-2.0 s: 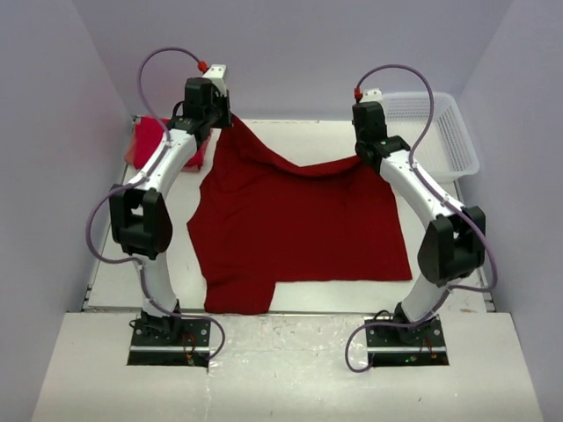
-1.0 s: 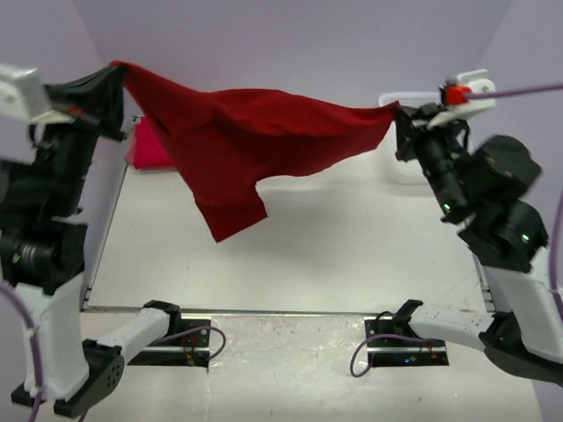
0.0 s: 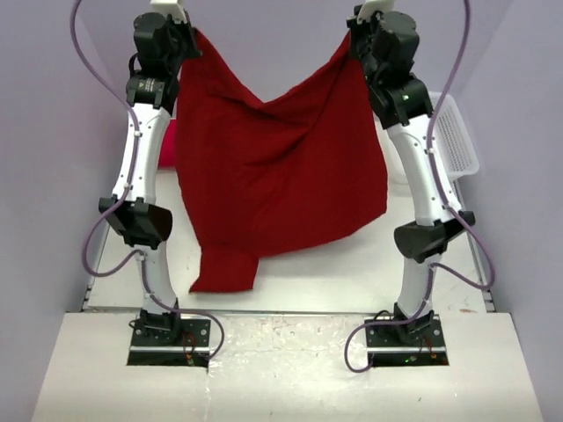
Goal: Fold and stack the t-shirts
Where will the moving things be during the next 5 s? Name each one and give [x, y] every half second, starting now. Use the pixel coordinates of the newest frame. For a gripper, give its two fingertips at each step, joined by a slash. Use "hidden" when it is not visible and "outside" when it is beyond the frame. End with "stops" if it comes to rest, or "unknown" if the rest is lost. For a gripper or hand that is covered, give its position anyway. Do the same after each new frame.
dark red t-shirt: [274, 167] [248, 100] [234, 76] [236, 78] [243, 88] [281, 146] [292, 177] [292, 187] [296, 194] stops
robot's left gripper: [192, 28]/[192, 28] [142, 2]/[142, 2] [45, 19]/[45, 19] outside outside [229, 164]/[229, 164] [202, 206]/[202, 206] [187, 219]/[187, 219] [192, 231]/[192, 231] [206, 245]/[206, 245] [213, 219]/[213, 219]
robot's right gripper: [360, 22]/[360, 22] [363, 34]/[363, 34] [476, 68]/[476, 68] [357, 13]/[357, 13] [375, 4]/[375, 4] [348, 190]/[348, 190] [376, 215]/[376, 215] [389, 228]/[389, 228] [396, 232]/[396, 232] stops

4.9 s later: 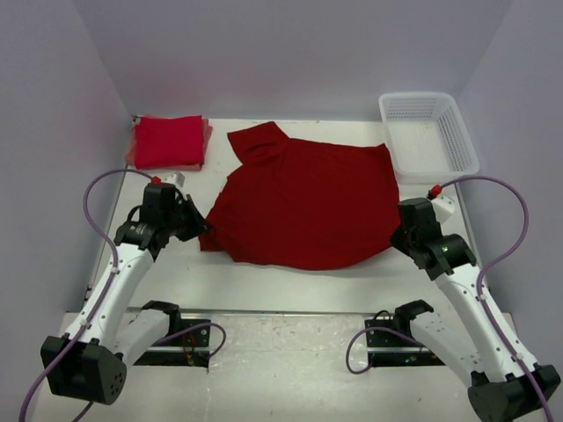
dark red t-shirt: [302, 200] [289, 184] [268, 168] [232, 172] [258, 124] [275, 52] [279, 128] [282, 198] [285, 205] [265, 139] [227, 142]
robot's left gripper: [211, 227]/[211, 227] [209, 193]/[209, 193] [168, 106]/[168, 106] [47, 55]/[47, 55] outside outside [199, 205]/[199, 205] [185, 218]/[185, 218] [195, 204]/[195, 204] [148, 75]/[148, 75] [42, 12]/[42, 12]
robot's right gripper: [398, 237]/[398, 237] [391, 216]/[391, 216] [352, 104]/[352, 104] [435, 55]/[435, 55] outside outside [371, 204]/[371, 204] [389, 221]/[389, 221] [386, 224]/[386, 224] [371, 68]/[371, 68] [432, 31]/[432, 31]

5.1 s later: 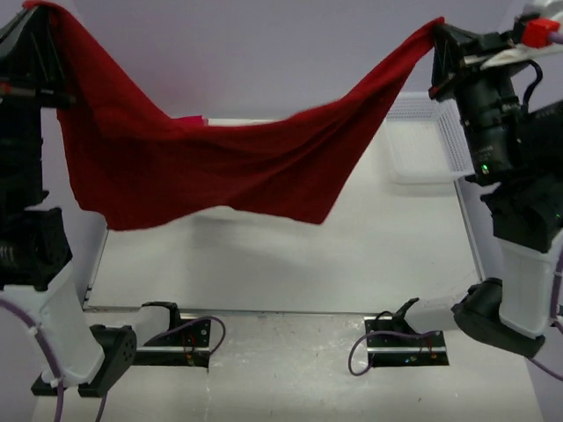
dark red t-shirt: [222, 145] [280, 130] [264, 80] [246, 155] [250, 196] [266, 92] [258, 102] [280, 164] [283, 175] [285, 187] [286, 195]
robot's left gripper: outside [166, 34]/[166, 34] outside outside outside outside [189, 84]/[189, 84] [188, 175]/[188, 175] [194, 216]/[194, 216] [197, 239]/[197, 239] [193, 253]/[193, 253]
robot's right gripper: [434, 20]/[434, 20] [393, 27]/[393, 27] [390, 30]/[390, 30] outside [376, 6]/[376, 6] [369, 19]/[369, 19] [368, 91]/[368, 91] [378, 186]/[378, 186] [382, 226]/[382, 226] [383, 249]/[383, 249] [379, 264]/[379, 264]

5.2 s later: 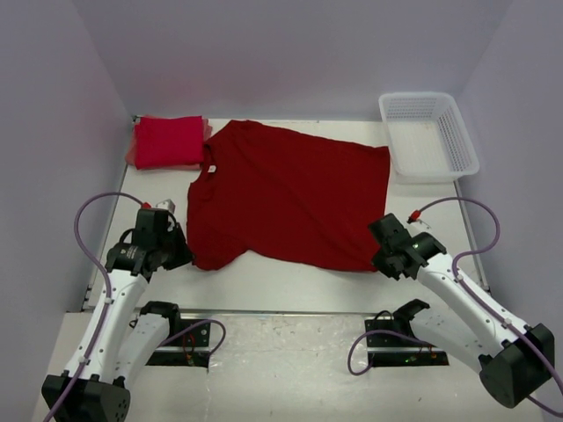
dark red t-shirt: [286, 197] [287, 201] [288, 202] [290, 201] [290, 192] [289, 187] [288, 184] stops
robot's left gripper: [194, 258]/[194, 258] [190, 263]/[190, 263] [196, 247]/[196, 247] [211, 219]/[211, 219] [217, 183]/[217, 183] [211, 174]/[211, 174] [206, 162]/[206, 162] [205, 154]/[205, 154] [211, 149]/[211, 149] [212, 147]/[212, 147] [213, 147]/[216, 146]
robot's right gripper: [380, 267]/[380, 267] [380, 274]/[380, 274] [379, 277]/[379, 277] [380, 269]/[380, 269] [388, 240]/[388, 240] [391, 228]/[391, 228] [387, 219]/[387, 219] [385, 203]/[385, 203] [383, 204]/[383, 204] [381, 201]/[381, 201] [377, 195]/[381, 197]

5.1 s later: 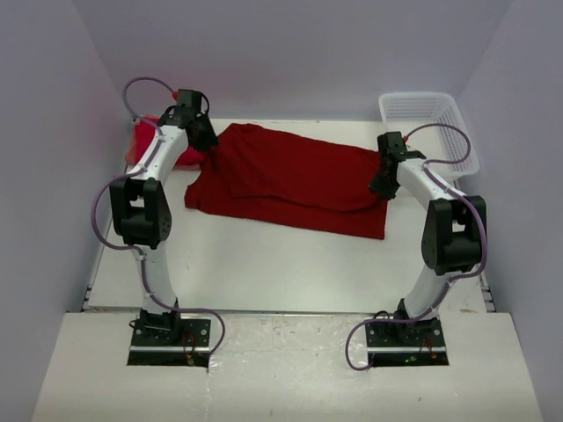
dark red t-shirt: [288, 181] [288, 182] [288, 182] [288, 182] [285, 184] [279, 192] [277, 212] [275, 222] stops
robot's left gripper: [212, 147]/[217, 145] [203, 130]/[203, 130] [219, 184]/[219, 184] [204, 194]/[204, 194] [197, 206]/[197, 206] [187, 224]/[187, 224] [183, 258]/[183, 258] [172, 241]/[172, 241] [218, 234]/[220, 233] [221, 246]/[229, 244] [215, 254]/[226, 251]
robot's right gripper: [376, 194]/[382, 197] [377, 169]/[378, 170] [333, 201]/[333, 201] [336, 205]/[336, 205] [342, 208]/[342, 208] [342, 222]/[342, 222] [347, 252]/[347, 252] [350, 243]/[351, 243] [343, 200]/[360, 203] [341, 202]/[359, 203] [339, 205]/[357, 205]

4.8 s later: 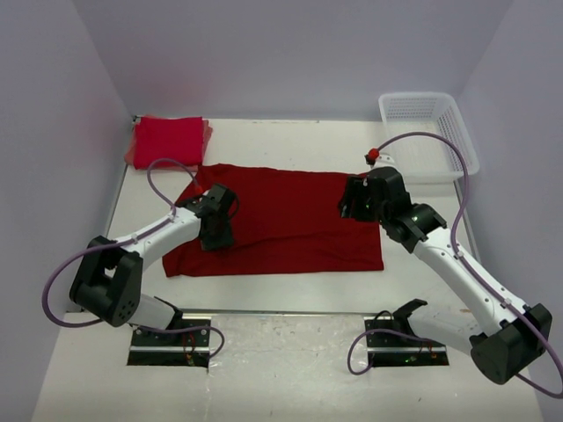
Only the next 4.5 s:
robot's left gripper: [216, 249]/[228, 246] [218, 255]/[220, 255] [218, 244]/[218, 244] [226, 195]/[241, 192] [229, 204]/[229, 204] [231, 174]/[231, 174] [212, 157]/[222, 154] [213, 164]/[224, 161] [220, 171]/[220, 171] [225, 160]/[225, 160]
robot's right gripper: [339, 205]/[358, 206] [339, 207]/[357, 208] [336, 209]/[354, 209] [333, 211]/[351, 211] [332, 208]/[332, 208] [333, 173]/[333, 173] [329, 165]/[329, 165] [328, 170]/[330, 171] [337, 163]/[340, 164] [338, 163]/[340, 164]

